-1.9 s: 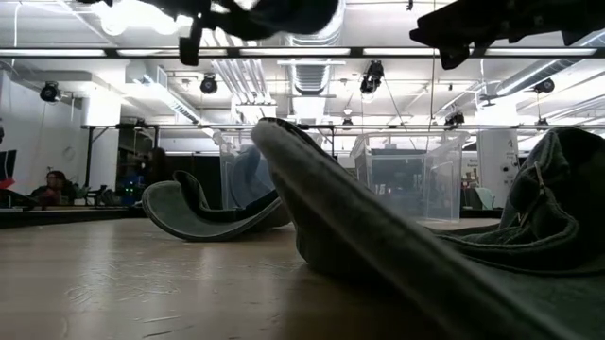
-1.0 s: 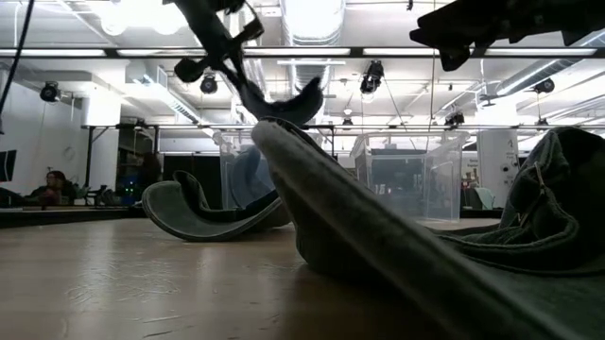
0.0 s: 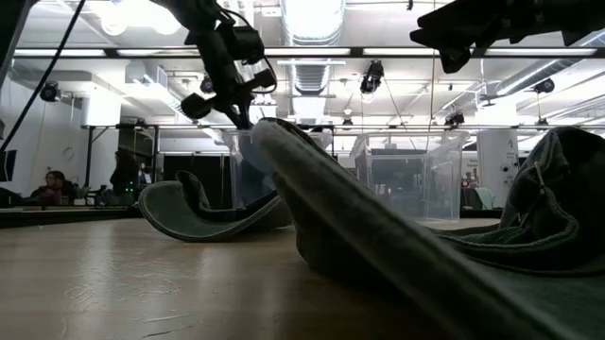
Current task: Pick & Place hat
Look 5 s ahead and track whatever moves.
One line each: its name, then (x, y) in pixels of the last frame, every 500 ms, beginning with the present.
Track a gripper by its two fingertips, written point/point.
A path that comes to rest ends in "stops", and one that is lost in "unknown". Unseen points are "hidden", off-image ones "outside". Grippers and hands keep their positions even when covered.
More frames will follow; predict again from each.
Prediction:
robot's left gripper: (244, 132)/(246, 131) (244, 131)/(247, 130) (244, 131)/(247, 130) (245, 130)/(248, 129) (241, 139)/(244, 138) (243, 139)/(246, 138) (245, 138)/(248, 137) (245, 138)/(254, 134) (238, 124)/(253, 117) (277, 130)/(290, 121) (273, 166)/(287, 159)

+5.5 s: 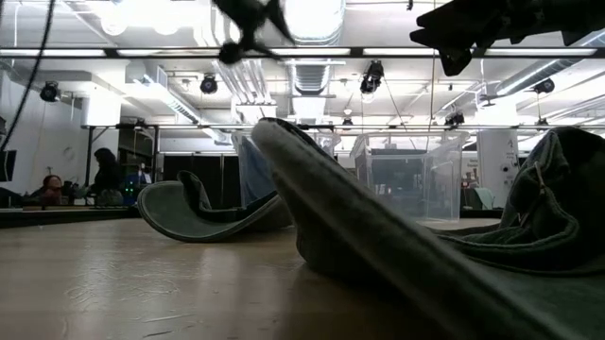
robot's left gripper: (284, 65)/(295, 52) outside (269, 41)/(286, 23) (222, 54)/(230, 33) (189, 69)/(193, 47) stops
robot's right gripper: (418, 22)/(412, 34) (418, 21)/(412, 33) outside/(430, 13) outside outside outside outside outside outside outside outside

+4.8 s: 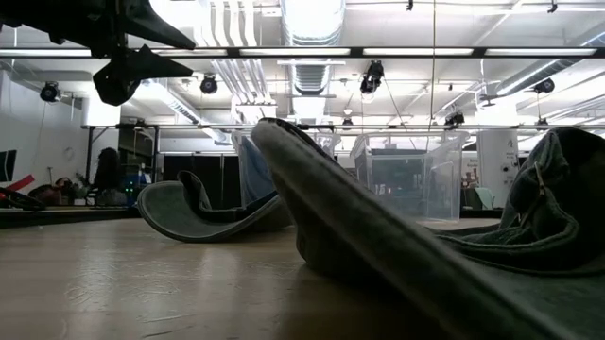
dark blue baseball cap: hidden hidden hidden hidden hidden (575, 99) hidden hidden hidden (496, 2) (443, 30)
robot's left gripper: (186, 67)/(189, 45) (186, 67)/(189, 45) (186, 68)/(189, 45) (186, 68)/(189, 45) (186, 68)/(189, 45) (187, 66)/(189, 44) (187, 66)/(189, 44) (187, 66)/(189, 44) (187, 67)/(189, 44) (187, 69)/(193, 49) (194, 52)/(198, 28)
robot's right gripper: outside outside outside outside outside outside outside outside outside outside (497, 27)/(497, 28)

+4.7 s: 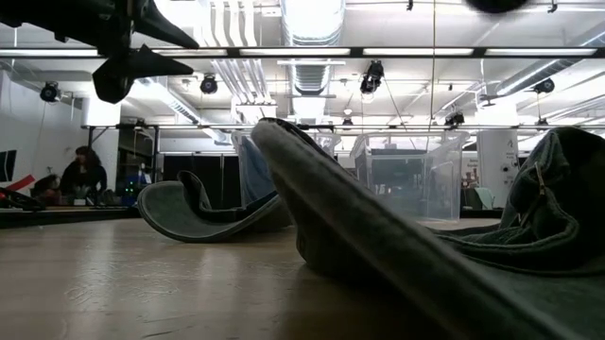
dark blue baseball cap: (496, 2) (416, 43) (319, 55) (287, 47) (276, 40) (270, 38) (273, 37) (284, 26) (287, 74) (290, 121) (291, 140)
robot's left gripper: (188, 66)/(194, 45) (200, 46)/(204, 22) (232, 26)/(240, 6) (233, 29)/(244, 14) (230, 40)/(242, 27) (240, 45)/(249, 34) (246, 42)/(246, 42) (257, 30)/(257, 30) (265, 88)/(265, 88) (267, 118)/(267, 118) (267, 123)/(270, 121)
robot's right gripper: outside (457, 44)/(457, 44) (359, 41)/(359, 41) (324, 27)/(324, 27) (318, 11)/(318, 12) (312, 10)/(312, 11) (312, 10)/(314, 12) (366, 44)/(371, 49) (369, 5)/(369, 10) outside outside

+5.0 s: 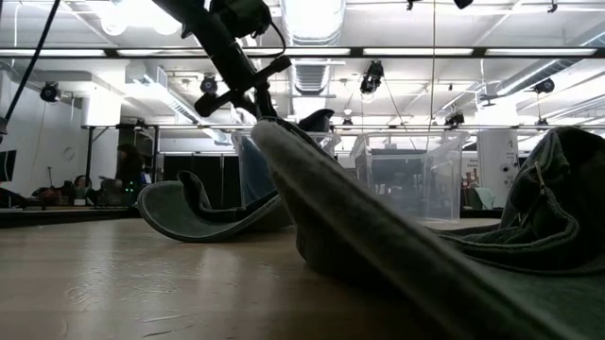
dark blue baseball cap: (291, 140) (290, 142) (291, 145) (291, 149) (290, 152) (287, 156) stops
robot's left gripper: (267, 123)/(270, 121) (265, 123)/(267, 121) (263, 124)/(267, 121) (254, 127)/(269, 119) (261, 82)/(273, 71) (261, 124)/(275, 118) (260, 142)/(274, 137) (253, 74)/(267, 66) (233, 51)/(246, 40) (187, 121)/(202, 115) (177, 134)/(190, 128)
robot's right gripper: outside outside outside outside outside outside outside (421, 5)/(419, 11) (453, 0)/(446, 14) outside outside

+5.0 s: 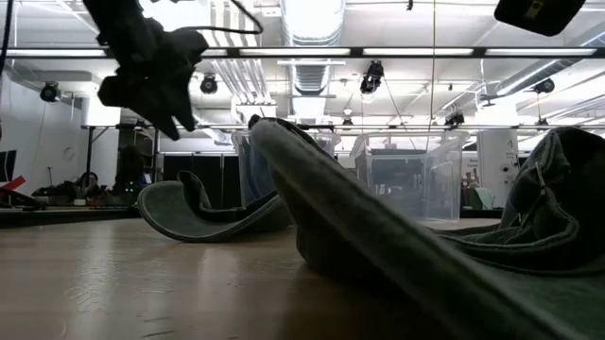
green baseball cap: (454, 236) (454, 236) (454, 236) (441, 227) (413, 212) (410, 222) (414, 223) (414, 142) hidden hidden hidden
robot's left gripper: (177, 134)/(190, 128) (157, 133)/(168, 126) (160, 117)/(167, 108) (156, 94)/(161, 80) stops
robot's right gripper: outside outside outside outside outside outside (576, 203)/(577, 233) (546, 173)/(546, 174) outside outside outside

